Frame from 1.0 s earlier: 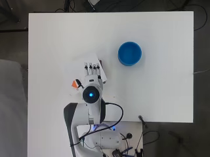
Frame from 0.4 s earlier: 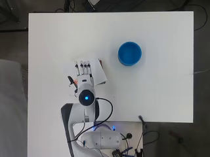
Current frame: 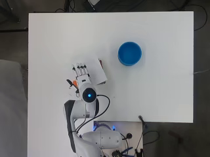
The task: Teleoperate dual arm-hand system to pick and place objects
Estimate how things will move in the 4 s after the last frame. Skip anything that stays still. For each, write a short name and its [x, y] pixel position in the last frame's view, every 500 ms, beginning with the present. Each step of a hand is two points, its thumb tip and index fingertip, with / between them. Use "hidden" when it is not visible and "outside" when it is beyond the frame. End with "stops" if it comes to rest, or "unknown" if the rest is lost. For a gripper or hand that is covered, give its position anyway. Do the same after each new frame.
orange cube: [76, 84] [75, 84] hidden hidden hidden hidden hidden hidden [129, 54]
white sheet of paper: [83, 74] [83, 74] [85, 81] stops
five-fingered robot hand: [67, 80]/[73, 65] [67, 86]/[74, 72] [71, 82]/[69, 75] [90, 67]/[91, 60] [109, 52]/[112, 45] [129, 37]/[133, 29] [116, 47]/[122, 37] [103, 57]/[110, 44] [95, 63]/[103, 48]

